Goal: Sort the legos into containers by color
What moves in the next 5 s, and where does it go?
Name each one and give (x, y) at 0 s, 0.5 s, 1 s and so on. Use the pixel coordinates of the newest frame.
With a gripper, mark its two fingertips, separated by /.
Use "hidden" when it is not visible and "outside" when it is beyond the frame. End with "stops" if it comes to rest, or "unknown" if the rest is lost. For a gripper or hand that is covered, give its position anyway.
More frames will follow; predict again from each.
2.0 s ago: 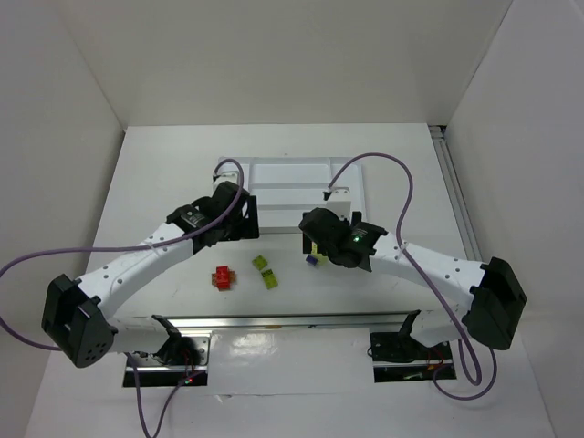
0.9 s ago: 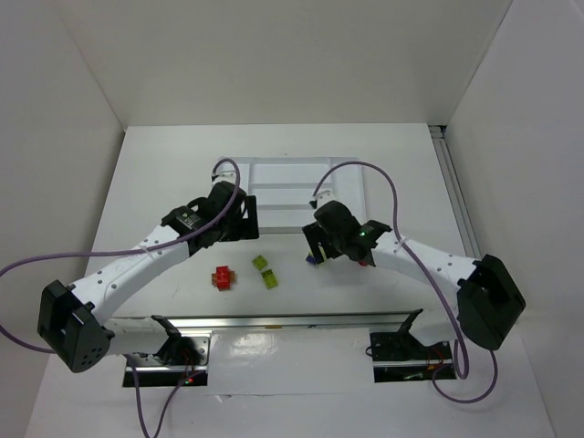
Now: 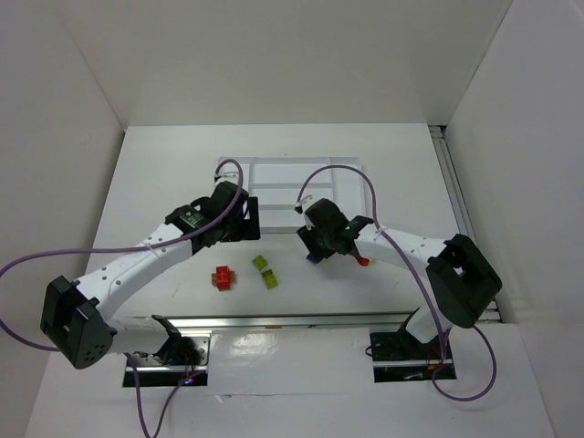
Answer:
light green lego brick: (319, 260) (316, 260) (318, 221) (304, 221) (299, 223) (296, 225) (296, 225) (293, 222) (263, 179) (242, 181) (239, 187)
dark blue lego brick: (312, 259) (308, 257) (313, 216) (306, 217) (303, 220) (301, 222) (300, 223) (301, 221) (319, 204) (327, 202) (327, 205)
light green lego brick: hidden hidden (321, 211) (314, 213) (311, 216) (309, 219) (308, 219) (309, 217) (327, 204) (335, 203) (335, 206)
robot's left gripper: (226, 232)/(256, 230) (228, 233)/(258, 232) (251, 224)/(272, 228) (288, 224)/(293, 235) (294, 217)/(293, 231) (301, 221)/(300, 230) (300, 224)/(300, 229) (296, 223)/(297, 227) (263, 177)/(270, 176) (234, 187)/(243, 185) (221, 189)/(244, 183)
robot's right gripper: (313, 254)/(325, 246) (312, 253)/(321, 247) (319, 212)/(328, 209) (314, 211)/(319, 207) (311, 216)/(315, 212) (308, 219)/(311, 215) (306, 219)/(310, 214) (308, 217)/(314, 214) (327, 200)/(337, 200) (336, 202)/(347, 202) (333, 204)/(344, 204)

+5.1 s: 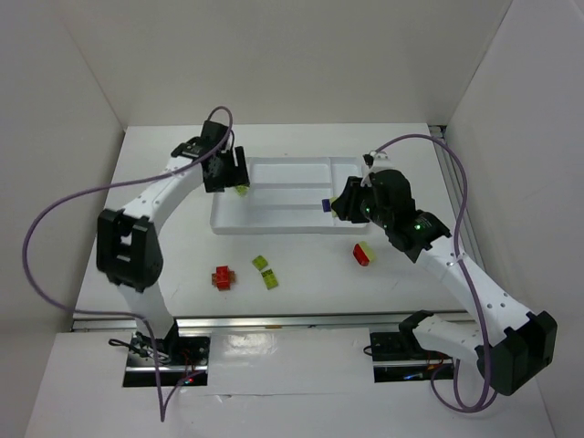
dark blue lego brick: (327, 205) (324, 209) (321, 213) (321, 213) (317, 210) (294, 194) (281, 179) (288, 174) stops
robot's left gripper: (226, 190)/(249, 185) (301, 218)/(316, 219) (314, 213)/(323, 212) (319, 213)/(323, 213) (320, 211)/(321, 210) (283, 197)/(285, 196) (277, 180)/(279, 180) (284, 181)/(286, 181) (287, 173)/(288, 172) (288, 173)/(290, 173) (278, 171)/(291, 166)

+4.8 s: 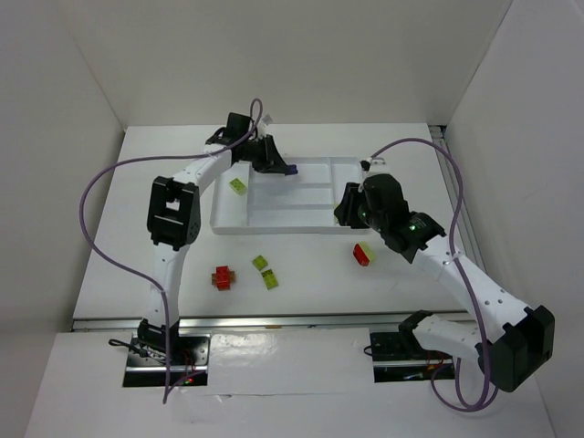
light green lego brick: (339, 214) (324, 211) (265, 200) (230, 200) (224, 202) (224, 202) (224, 202) (224, 202) (224, 202) hidden hidden
red lego brick: (223, 277) (223, 277) (223, 277) (223, 277) (223, 277) (223, 277) (223, 277) (223, 277) (226, 275) (246, 228) (261, 224)
brown lego plate: (224, 278) (224, 278) (224, 278) (224, 278) (224, 278) (224, 278) (224, 278) (224, 278) (226, 275) (252, 225) (267, 223)
brown lego plate: (224, 278) (224, 278) (224, 278) (224, 278) (224, 278) (224, 278) (224, 278) (225, 278) (227, 275) (254, 227) (269, 224)
robot's left gripper: (286, 172)/(288, 171) (271, 173)/(285, 166) (180, 147)/(199, 136) (179, 200)/(198, 189) (205, 255)/(226, 246) (215, 273)/(235, 266) (214, 275)/(233, 269) (216, 275)/(231, 270) (220, 273)/(230, 270) (245, 219)/(254, 218) (257, 218)/(266, 218)
robot's right gripper: (336, 211)/(347, 211) (328, 211)/(339, 211) (249, 198)/(258, 196) (224, 193)/(241, 188) (271, 200)/(292, 195) (293, 209)/(317, 205) (293, 211)/(317, 207) (293, 214)/(317, 210) (294, 214)/(317, 210) (293, 215)/(311, 210) (272, 229)/(287, 225)

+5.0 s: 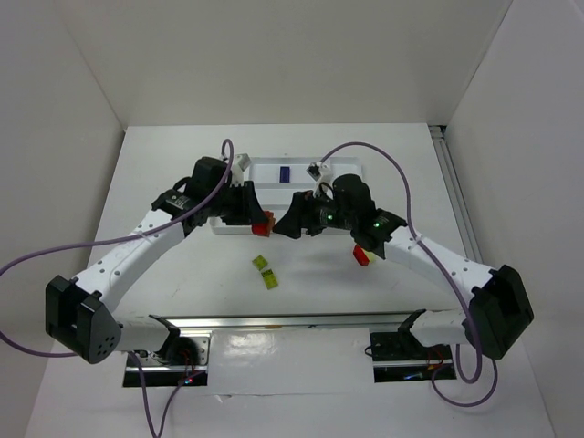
red lego brick: (261, 224) (262, 224) (263, 221) (257, 208) (265, 200) (277, 193) stops
brown lego plate: (267, 223) (269, 223) (269, 222) (278, 222) (317, 206) (336, 200) (326, 199) (308, 202) (291, 214) (290, 186) (291, 174)
brown lego plate: (269, 224) (271, 224) (271, 225) (280, 226) (318, 210) (337, 203) (327, 202) (307, 206) (290, 219) (287, 189) (287, 176)
robot's left gripper: (256, 219)/(266, 219) (258, 218)/(267, 218) (259, 218)/(268, 218) (257, 207)/(266, 207) (261, 196)/(270, 195) (275, 188)/(284, 186) (269, 191)/(290, 188) (264, 192)/(278, 192) (261, 190)/(268, 189) (257, 208)/(259, 207) (277, 217)/(275, 207)
robot's right gripper: (273, 228)/(289, 223) (266, 228)/(277, 225) (268, 226)/(272, 225) (274, 229)/(276, 229) (319, 211)/(322, 211) (336, 210)/(340, 210) (335, 211)/(339, 211) (307, 207)/(309, 207) (296, 231)/(297, 229) (292, 193)/(294, 193) (292, 181)/(293, 181)

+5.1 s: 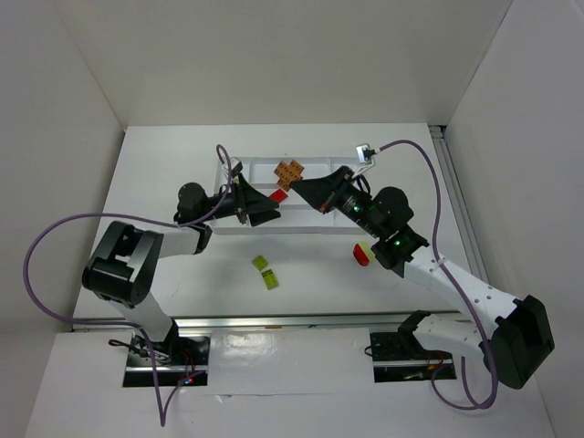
brown lego plate: (291, 173) (293, 180) (290, 180) (290, 179) (289, 181) (290, 178) (289, 176) (285, 183) (286, 181) (284, 198) (272, 211)
brown lego plate: (287, 174) (288, 181) (286, 181) (286, 180) (285, 181) (285, 179) (286, 178) (305, 164) (329, 179) (341, 193) (314, 209)
robot's left gripper: (279, 213)/(278, 204) (282, 203)/(279, 195) (287, 204)/(284, 198) (287, 200)/(284, 196) (285, 198)/(282, 195) (285, 194)/(284, 192) (285, 190)/(284, 189) (280, 193)/(280, 192) (283, 188)/(284, 187) (278, 211)/(281, 211) (266, 222)/(269, 222)
robot's right gripper: (292, 181)/(293, 181) (293, 187)/(294, 187) (291, 186)/(293, 187) (291, 186)/(292, 186) (290, 188)/(291, 188) (290, 186)/(291, 187) (290, 186)/(291, 186) (301, 176)/(302, 176) (334, 184)/(337, 185) (343, 194)/(345, 195) (311, 213)/(313, 214)

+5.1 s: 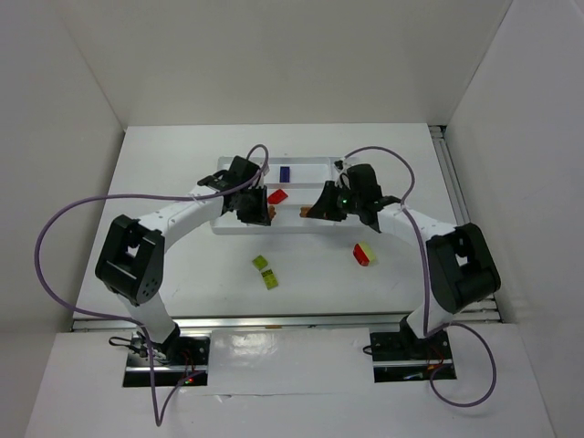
olive green lego brick: (270, 279) (270, 279) (270, 279) (270, 279) (270, 279) (270, 279) hidden hidden hidden hidden (338, 181)
robot's left gripper: (265, 223)/(268, 223) (263, 222)/(266, 222) (252, 221)/(274, 221) (246, 192)/(269, 193) (207, 228)/(229, 224) (189, 218)/(211, 210) (193, 219)/(214, 211) (197, 219)/(218, 211) (199, 220)/(221, 214) (198, 220)/(220, 214) (187, 216)/(209, 208)
robot's right gripper: (309, 214)/(311, 214) (300, 205)/(316, 208) (318, 189)/(338, 192) (340, 240)/(361, 247) (264, 285)/(290, 271) (265, 286)/(283, 275) (272, 271)/(281, 266) (339, 198)/(350, 200) (341, 179)/(357, 182) (303, 192)/(329, 189) (259, 279)/(282, 262)

